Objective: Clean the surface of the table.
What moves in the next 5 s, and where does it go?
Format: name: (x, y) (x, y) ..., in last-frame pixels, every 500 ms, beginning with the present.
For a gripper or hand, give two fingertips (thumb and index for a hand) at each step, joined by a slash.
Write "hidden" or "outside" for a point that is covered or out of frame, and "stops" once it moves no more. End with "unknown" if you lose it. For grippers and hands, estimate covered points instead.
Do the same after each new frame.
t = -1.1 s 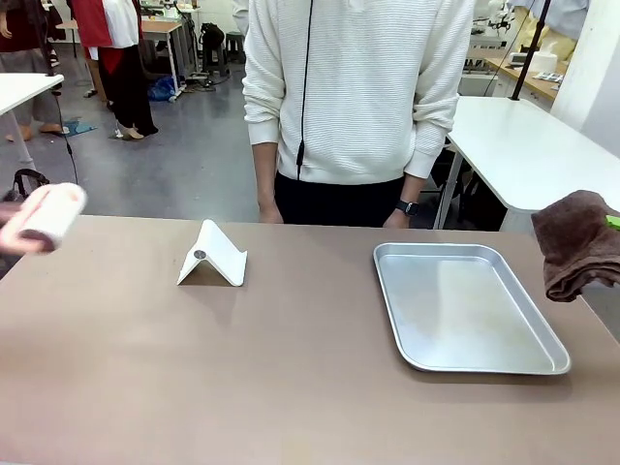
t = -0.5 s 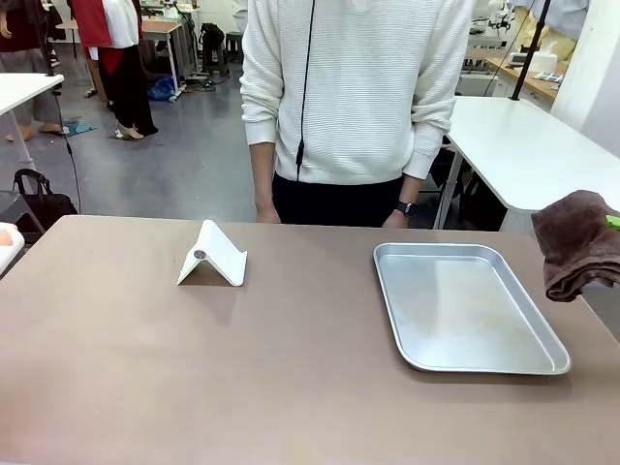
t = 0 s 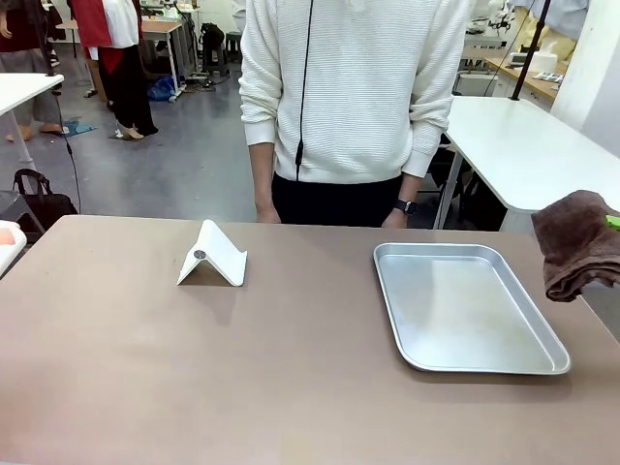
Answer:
pink lint roller with black handle: (0, 244) (0, 244) (1, 244) (35, 232) (131, 217) (198, 232) (213, 235) (216, 230) (220, 233) (223, 237) (221, 244)
brown folded towel: (580, 244) (580, 244) (579, 244) (528, 234) (405, 230) (347, 257) (339, 268) (334, 269) (335, 280) (336, 289) (335, 290)
robot's left gripper: outside outside outside outside (89, 188)/(85, 199) (182, 214)/(175, 222) (181, 210)/(174, 218) (198, 206)/(190, 212) (206, 212)/(197, 217) (209, 214)/(201, 219) (209, 223)/(201, 228)
robot's right gripper: (603, 227)/(606, 223) (603, 227)/(606, 223) (603, 227)/(606, 223) (563, 216)/(565, 212) (404, 212)/(404, 208) (339, 249)/(339, 246) (339, 254)/(338, 251) (330, 255)/(329, 251) (340, 272)/(339, 269) (340, 278)/(338, 276) (339, 281)/(338, 278)

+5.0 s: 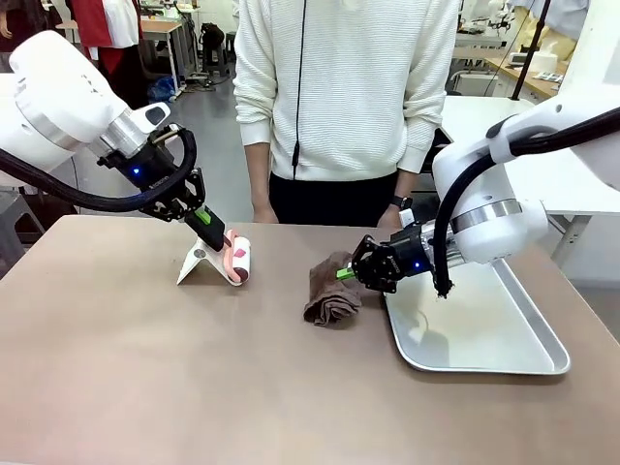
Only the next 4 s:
brown folded towel: (335, 290) (336, 290) (338, 292) (341, 293) (347, 293) (350, 295) stops
passer-by's hand: outside outside outside outside outside outside (130, 191)/(120, 198) (173, 141)/(165, 148) (203, 86)/(198, 92)
robot's left gripper: (209, 223)/(201, 228) (218, 216)/(186, 233) (212, 212)/(183, 228) (195, 198)/(157, 222) (175, 194)/(138, 220) (122, 210)/(92, 242) (67, 206)/(57, 248) (58, 198)/(60, 245) (64, 198)/(64, 245)
robot's right gripper: (339, 281)/(338, 278) (348, 294)/(334, 271) (351, 299)/(332, 267) (350, 299)/(328, 266) (379, 276)/(346, 250) (390, 274)/(355, 245) (434, 283)/(422, 238) (534, 245)/(562, 192) (528, 249)/(556, 197)

